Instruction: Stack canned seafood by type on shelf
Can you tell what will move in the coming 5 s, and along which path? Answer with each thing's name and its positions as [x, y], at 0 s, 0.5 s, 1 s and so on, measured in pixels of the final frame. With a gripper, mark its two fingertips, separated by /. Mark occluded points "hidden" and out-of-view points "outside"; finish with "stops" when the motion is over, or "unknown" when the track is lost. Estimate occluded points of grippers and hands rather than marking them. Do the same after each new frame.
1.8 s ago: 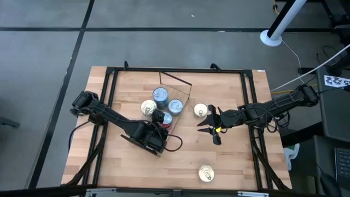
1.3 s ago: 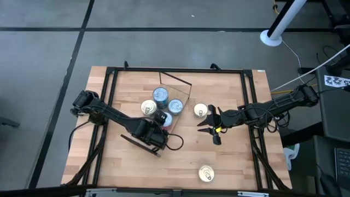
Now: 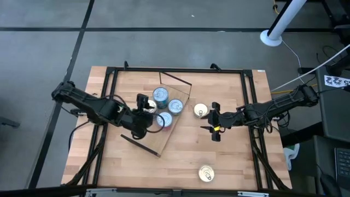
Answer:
gold-lidded blue can: [200, 111] [200, 111] [200, 111] [200, 111] [199, 111] [199, 111] [196, 115] [193, 120] [190, 124] [186, 123] [185, 123]
robot's left gripper: [155, 108]/[153, 118] [154, 108]/[153, 118] [154, 108]/[153, 118] [154, 108]/[153, 118] [154, 108]/[153, 118] [154, 108]/[153, 118] [154, 108]/[153, 118] [162, 109]/[163, 120] [168, 114]/[168, 125] [176, 120]/[176, 130] [176, 120]/[176, 130]
robot's right gripper: [200, 127]/[201, 119] [206, 127]/[203, 119] [205, 121]/[203, 114] [205, 122]/[203, 115] [205, 122]/[203, 115] [205, 121]/[203, 115] [204, 118]/[204, 117] [204, 125]/[204, 125] [204, 130]/[204, 130] [202, 130]/[202, 129] [200, 134]/[200, 125]

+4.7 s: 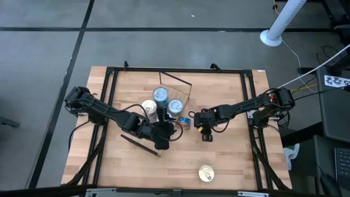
gold-lidded blue can: [185, 123] [185, 123] [184, 123] [184, 123] [183, 123] [184, 123] [186, 124] [188, 121] [188, 109] [185, 93] [185, 89]
robot's left gripper: [176, 120]/[177, 130] [176, 120]/[176, 130] [176, 120]/[176, 130] [176, 120]/[176, 130] [176, 120]/[176, 130] [176, 120]/[176, 130] [176, 120]/[176, 130] [182, 121]/[181, 131] [183, 123]/[180, 132] [177, 103]/[176, 109] [179, 97]/[178, 103]
robot's right gripper: [201, 132]/[201, 127] [199, 135]/[199, 124] [192, 132]/[193, 120] [188, 128]/[190, 116] [186, 126]/[188, 115] [187, 129]/[188, 120] [188, 130]/[189, 124] [191, 129]/[193, 124] [189, 107]/[190, 106] [188, 91]/[187, 92] [188, 90]/[187, 91]

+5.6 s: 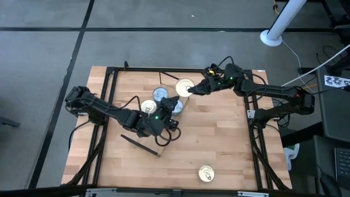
gold-lidded blue can: [185, 88] [185, 88] [185, 88] [185, 88] [186, 88] [184, 91] [182, 95] [179, 99] [168, 102] [156, 102] [147, 102]
robot's left gripper: [179, 97]/[177, 102] [181, 98]/[179, 102] [183, 93]/[180, 98] [185, 91]/[181, 94] [186, 91]/[182, 94] [186, 91]/[183, 94] [185, 95]/[182, 98] [180, 101]/[177, 104] [168, 105]/[167, 109] [155, 102]/[155, 107] [147, 100]/[146, 106]

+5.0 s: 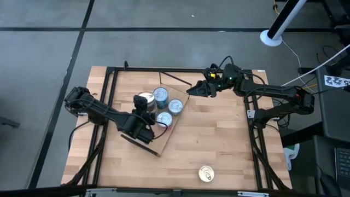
robot's left gripper: [147, 100]/[146, 106] [148, 103]/[147, 110] [148, 103]/[147, 111] [152, 106]/[150, 115] [152, 106]/[150, 115] [157, 106]/[157, 116] [172, 113]/[174, 125] stops
robot's right gripper: [189, 93]/[187, 91] [189, 93]/[187, 91] [189, 93]/[187, 92] [189, 93]/[187, 92] [189, 98]/[188, 97] [192, 105]/[190, 103] [199, 131]/[196, 125] [212, 149]/[210, 141] [211, 162]/[210, 153] [209, 168]/[208, 160] [210, 168]/[209, 162]

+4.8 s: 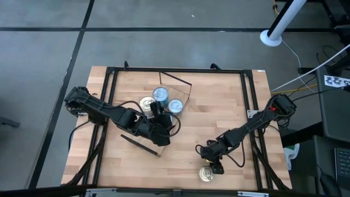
gold-lidded blue can: [206, 173] [207, 173] [201, 165] [194, 151] [190, 142] [190, 138] [191, 136] [192, 133] [192, 133] [190, 134] [188, 135]
robot's left gripper: [172, 114]/[175, 125] [172, 114]/[175, 125] [172, 114]/[175, 125] [174, 117]/[177, 128] [180, 120]/[183, 131] stops
robot's right gripper: [210, 169]/[209, 161] [209, 166]/[209, 163] [203, 157]/[203, 157] [194, 140]/[194, 140] [191, 135]/[191, 135] [191, 129]/[191, 129] [193, 131]/[193, 131] [195, 130]/[195, 130] [196, 132]/[196, 132] [194, 137]/[194, 136] [193, 144]/[192, 137]

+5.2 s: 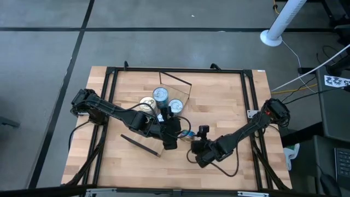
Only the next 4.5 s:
gold-lidded blue can: [188, 136] [186, 136] [185, 136] [184, 135] [183, 135] [182, 136] [182, 137] [184, 137] [179, 126] [167, 106]
robot's left gripper: [180, 120]/[182, 131] [180, 120]/[182, 131] [180, 120]/[182, 131] [180, 120]/[182, 131] [179, 120]/[180, 131] [179, 120]/[180, 131] [177, 124]/[177, 135] [175, 130]/[173, 141] [173, 135]/[169, 145] [169, 130]/[166, 135]
robot's right gripper: [193, 144]/[194, 135] [194, 142]/[195, 132] [196, 138]/[196, 129] [196, 138]/[195, 128] [193, 139]/[192, 129] [190, 141]/[188, 132] [188, 141]/[187, 134] [190, 143]/[190, 136] [185, 131]/[185, 126] [173, 105]/[175, 104]

